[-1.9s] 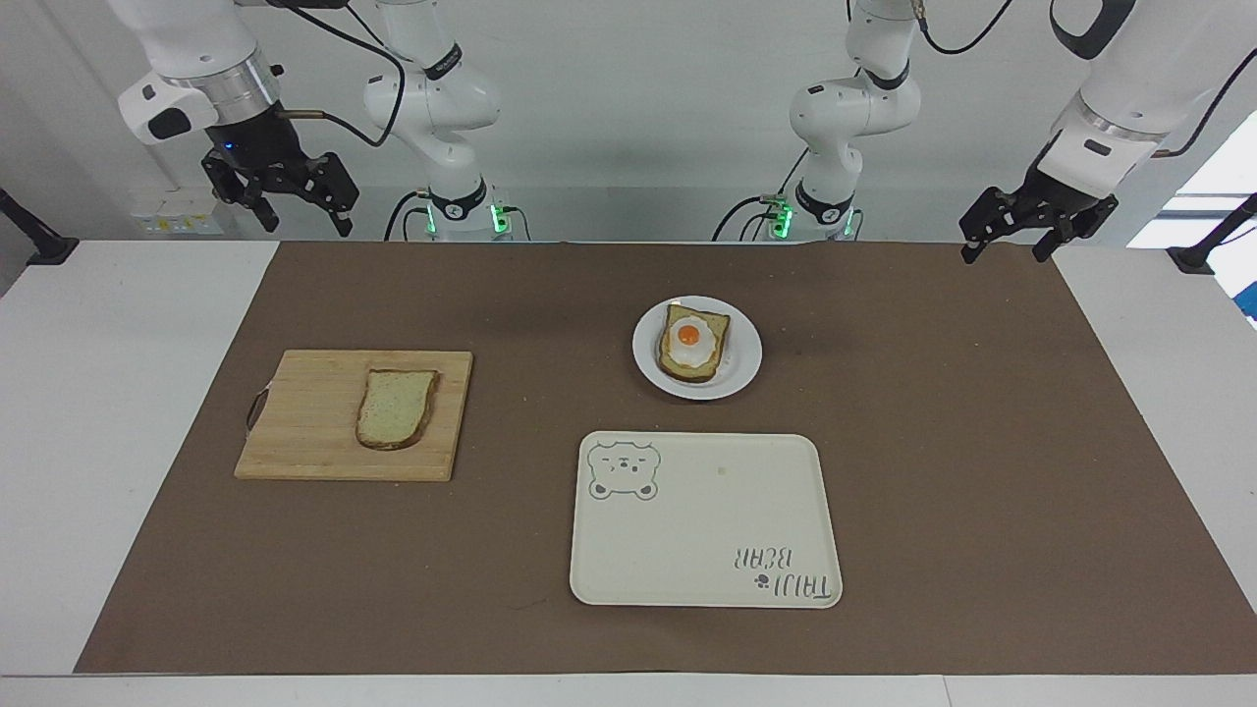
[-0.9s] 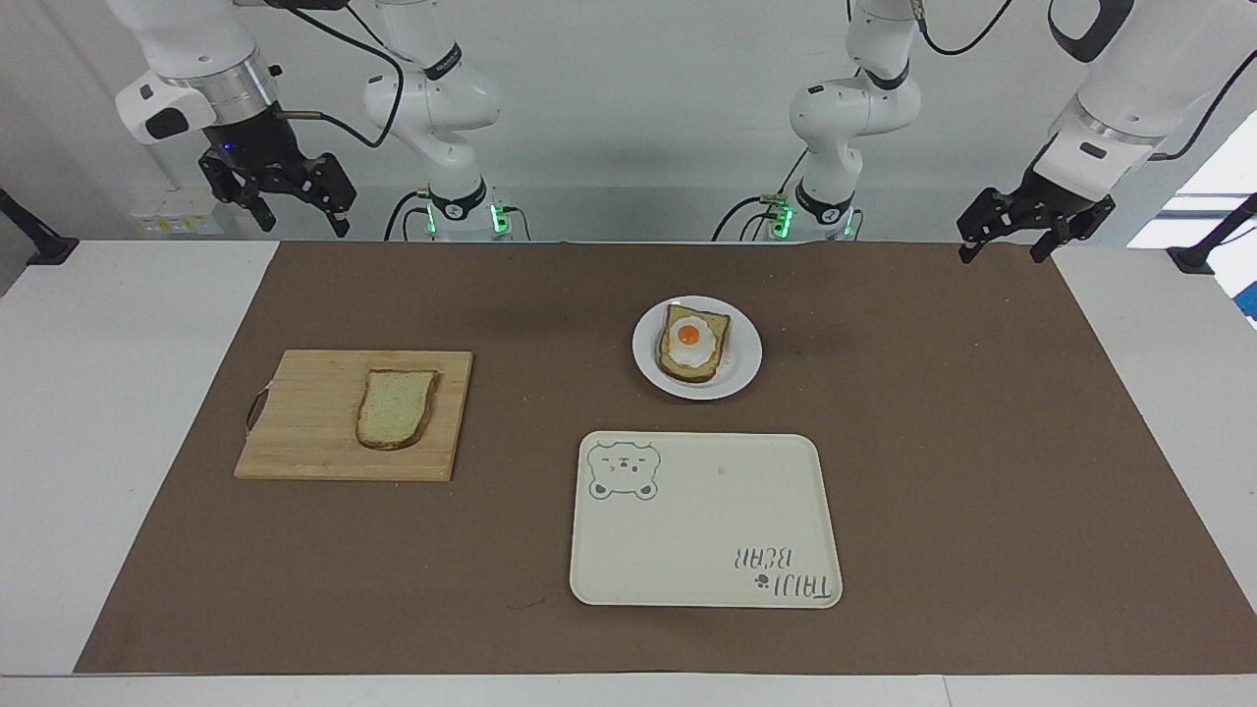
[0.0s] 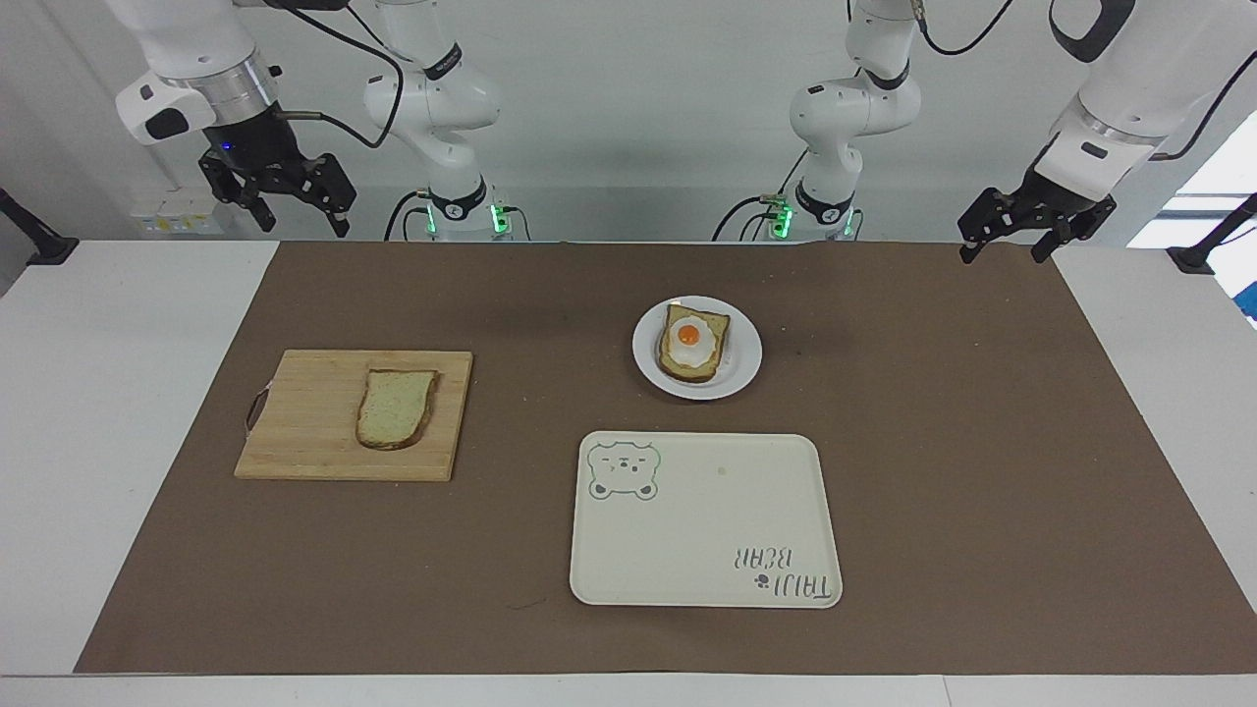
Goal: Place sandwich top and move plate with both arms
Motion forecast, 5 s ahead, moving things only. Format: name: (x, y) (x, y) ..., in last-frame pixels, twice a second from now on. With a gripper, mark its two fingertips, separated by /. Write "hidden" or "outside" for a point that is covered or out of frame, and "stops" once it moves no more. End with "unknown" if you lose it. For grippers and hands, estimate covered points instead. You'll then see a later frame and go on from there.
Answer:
robot's right gripper: (272, 226)/(341, 232) (272, 226)/(341, 232) (272, 226)/(341, 232) (272, 226)/(341, 232) (272, 226)/(341, 232) (272, 241)/(341, 245) (285, 297)/(353, 295) (301, 363)/(364, 357) (327, 403)/(384, 394) (338, 414)/(389, 405) (358, 413)/(388, 408)

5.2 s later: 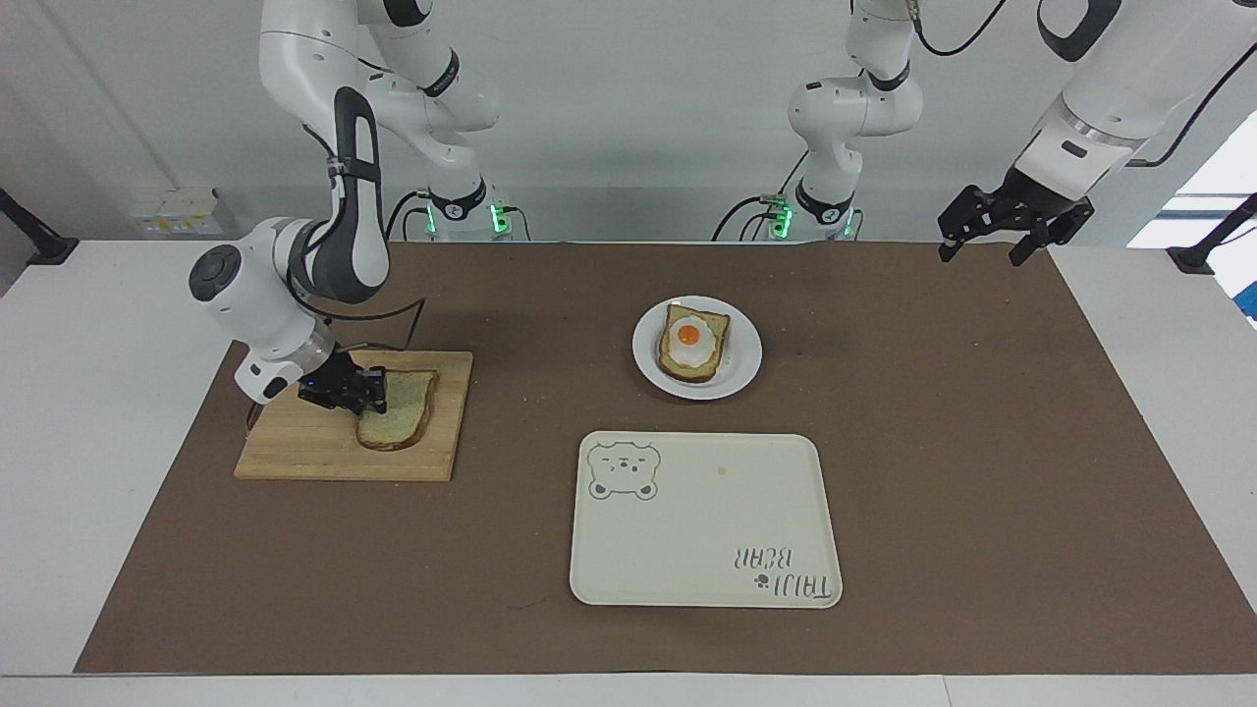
plain bread slice: (397, 409) (397, 409) (400, 399) (404, 378) (452, 362) (532, 348) (608, 325) (657, 317) (684, 322) (691, 330) (691, 330)
robot's left gripper: (948, 256)/(1013, 259) (946, 258)/(1011, 261) (944, 260)/(1008, 263) (942, 264)/(1006, 267) (937, 265)/(1000, 269) (936, 271)/(995, 283) (925, 286)/(974, 309) (914, 308)/(957, 333) (913, 309)/(955, 335) (912, 309)/(955, 335) (876, 336)/(911, 365)
robot's right gripper: (362, 413)/(382, 409) (367, 412)/(372, 411) (371, 403)/(374, 403) (371, 375)/(374, 374) (420, 364)/(424, 362) (505, 348)/(508, 347) (576, 324)/(579, 323) (637, 304)/(640, 304) (667, 314)/(671, 313) (667, 336)/(670, 335) (654, 341)/(682, 332)

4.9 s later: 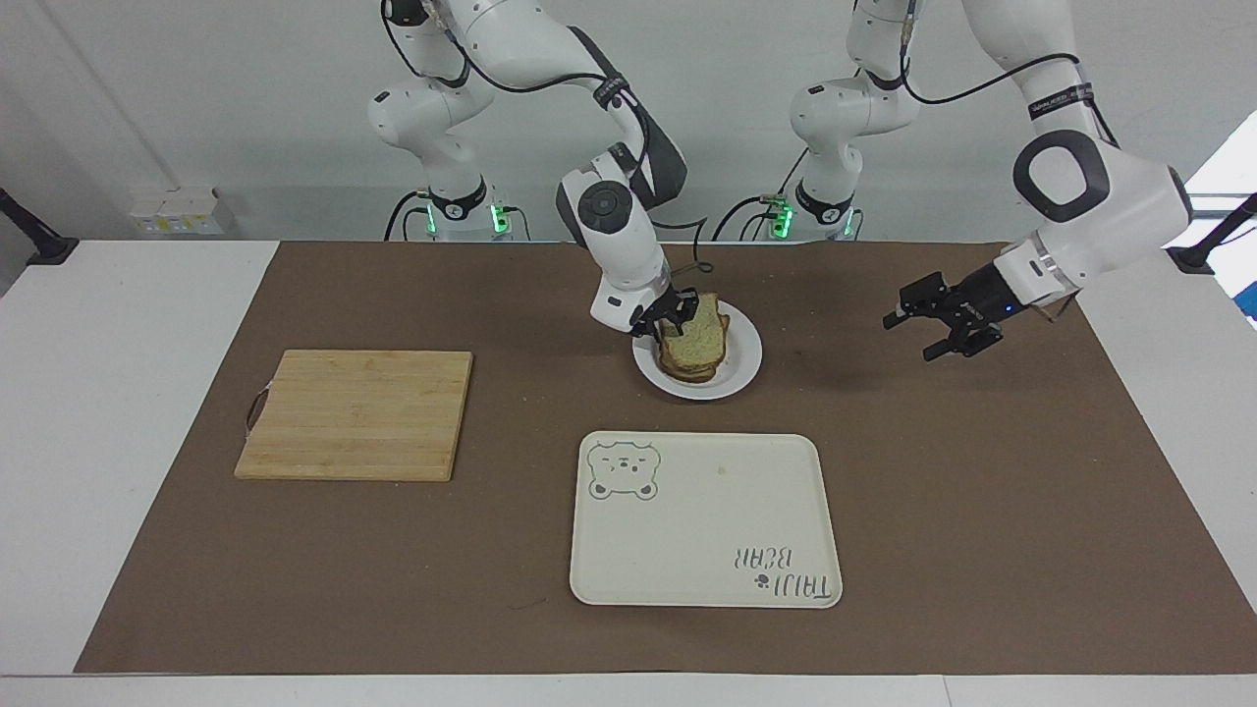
plain bread slice: (691, 330) (689, 330) (689, 330) (689, 330) (689, 329) (689, 328) (702, 346) (716, 386) (710, 434) (707, 481) (703, 499)
white round plate: (697, 348) (697, 348) (697, 348) (697, 348) (696, 347) (695, 346) (710, 365) (726, 405) (721, 454) (721, 502) (717, 520)
toast with fried egg: (691, 344) (691, 344) (691, 344) (691, 344) (691, 343) (691, 342) (706, 361) (720, 402) (715, 450) (715, 497) (711, 514)
robot's left gripper: (889, 325)/(927, 354) (823, 350)/(853, 380) (766, 344)/(792, 367) (752, 339)/(768, 353) (736, 338)/(747, 349) (739, 341)/(741, 344) (759, 359)/(760, 360) (781, 396)/(782, 397) (777, 441)/(778, 441) (778, 482)/(779, 483) (773, 498)/(774, 498)
robot's right gripper: (660, 339)/(678, 333) (621, 353)/(671, 337) (554, 352)/(610, 338) (483, 332)/(545, 323) (400, 294)/(466, 291) (342, 271)/(409, 270) (274, 233)/(346, 236) (262, 229)/(332, 235) (270, 233)/(341, 237) (282, 236)/(353, 238) (280, 236)/(352, 238)

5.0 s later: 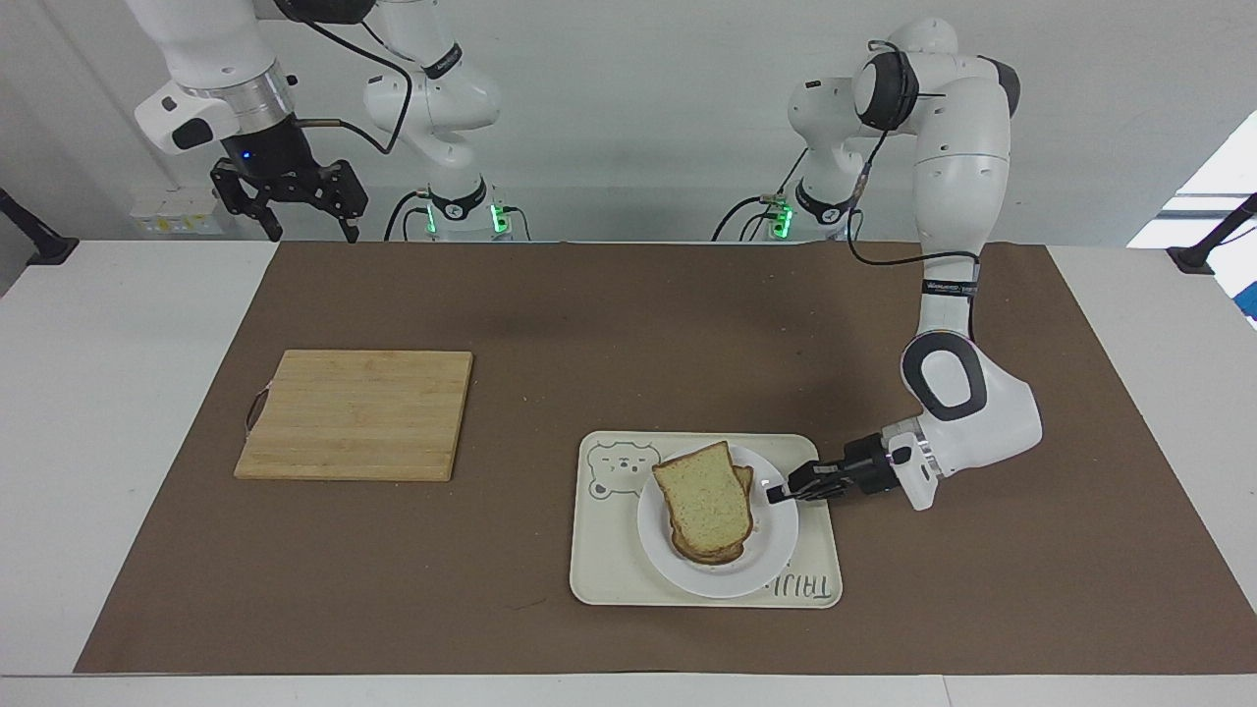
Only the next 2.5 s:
robot's left gripper: (773, 498)/(774, 498) (772, 503)/(786, 508) (831, 478)/(867, 481) (899, 427)/(954, 426) (942, 335)/(1006, 332) (965, 276)/(1032, 275)

